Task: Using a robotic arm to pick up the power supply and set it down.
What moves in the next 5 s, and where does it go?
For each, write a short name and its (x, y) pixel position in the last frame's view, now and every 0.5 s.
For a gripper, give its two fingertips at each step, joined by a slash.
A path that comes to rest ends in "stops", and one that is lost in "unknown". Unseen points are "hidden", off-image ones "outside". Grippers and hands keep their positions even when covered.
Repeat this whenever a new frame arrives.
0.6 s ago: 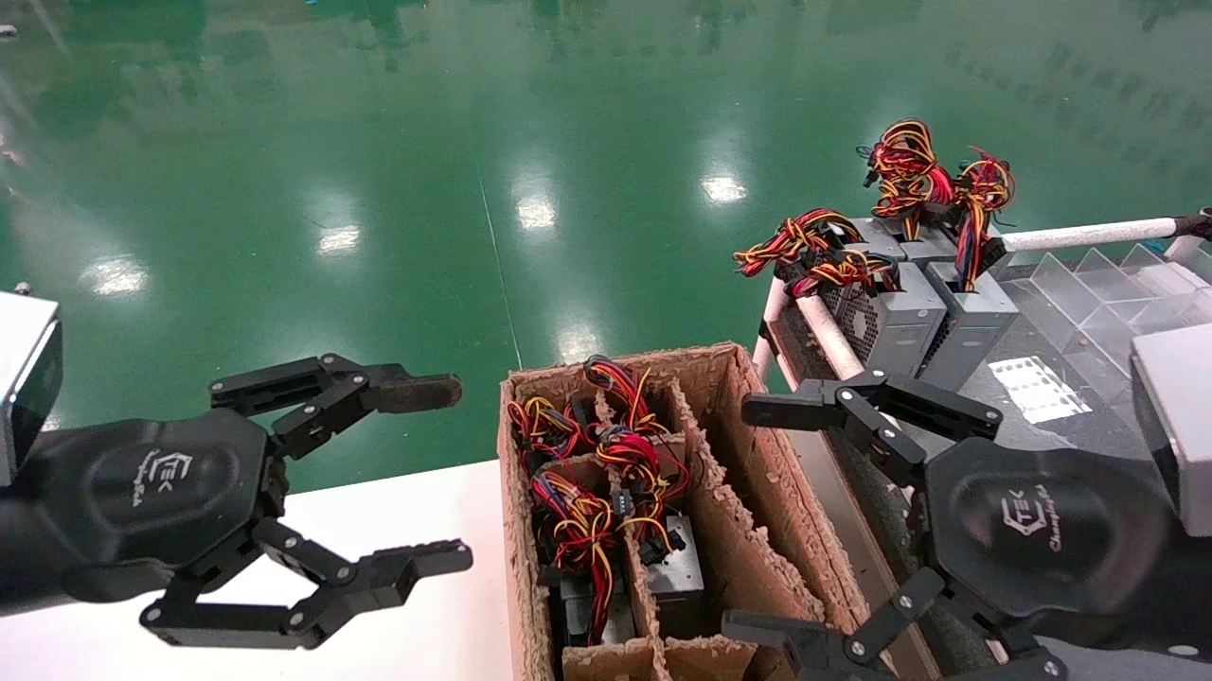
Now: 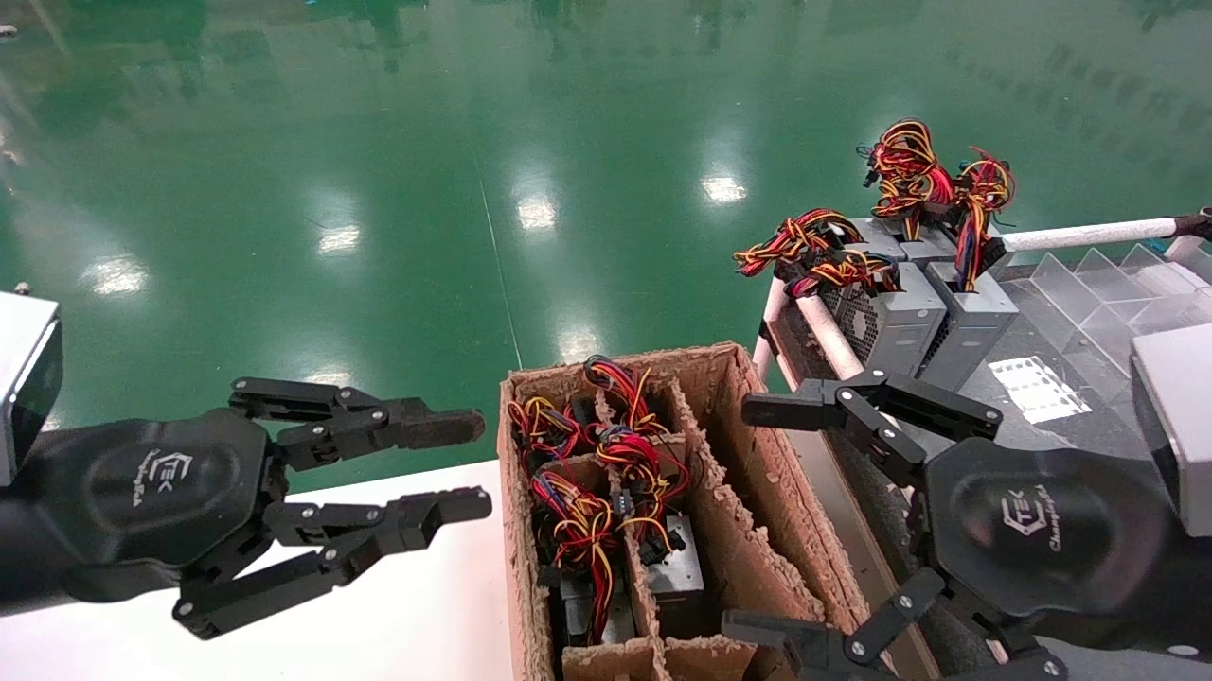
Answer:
gray power supply with colored cables: (663, 545) (663, 545) (663, 545) (663, 545) (663, 545) (663, 545) (664, 544) (671, 522) (755, 433) (944, 286) (1090, 183)
robot's left gripper: (481, 514)/(479, 413) (489, 477)/(488, 443) (490, 466)/(490, 454) (488, 485)/(487, 436) (474, 530)/(472, 402) (455, 564)/(455, 381) stops
robot's right gripper: (731, 621)/(741, 449) (731, 621)/(741, 449) (731, 617)/(742, 448) (705, 546)/(731, 431) (640, 488)/(674, 413) (618, 479)/(647, 420) (614, 474)/(631, 442) (628, 446)/(634, 435) (719, 283)/(725, 275) outside outside

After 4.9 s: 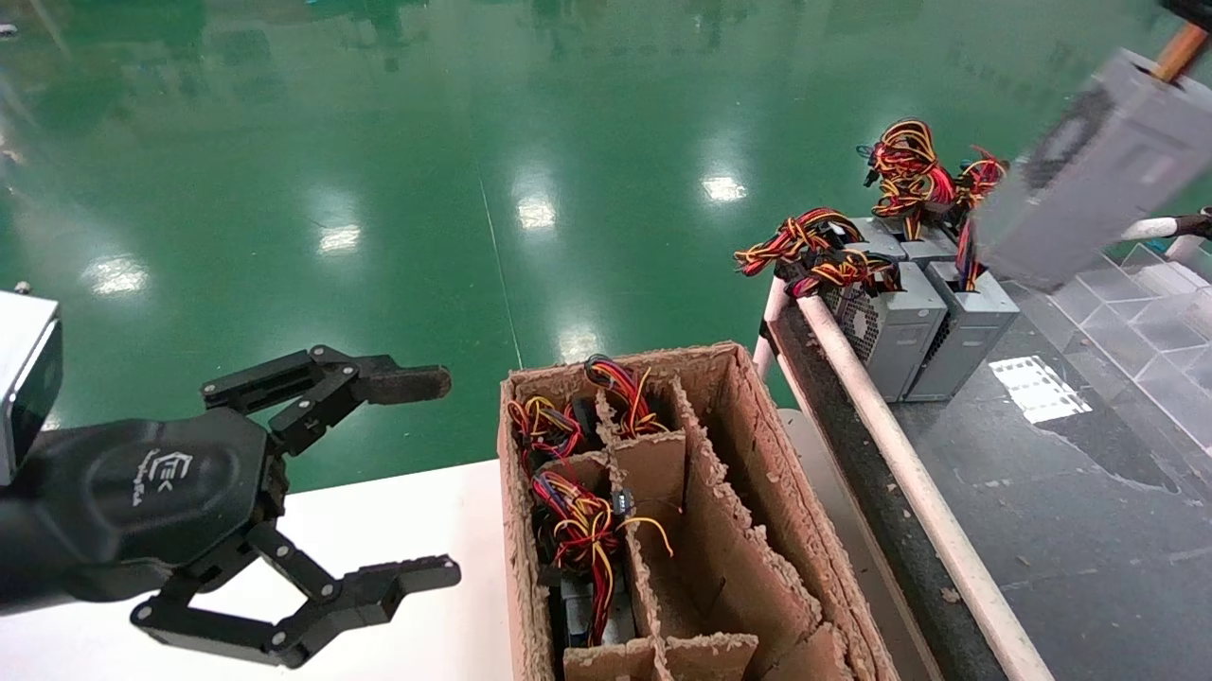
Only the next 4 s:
gray power supply with colored cables: (1095, 168) (1073, 240) (1051, 312) (1035, 310) (1019, 308) (1005, 306) stops
robot's right gripper: outside outside (1123, 136)/(1133, 130) (1041, 146)/(1050, 141) (1013, 164)/(1021, 159) (1008, 181)/(1028, 168) (994, 184)/(1040, 156) (968, 178)/(1034, 132) (911, 205)/(972, 145)

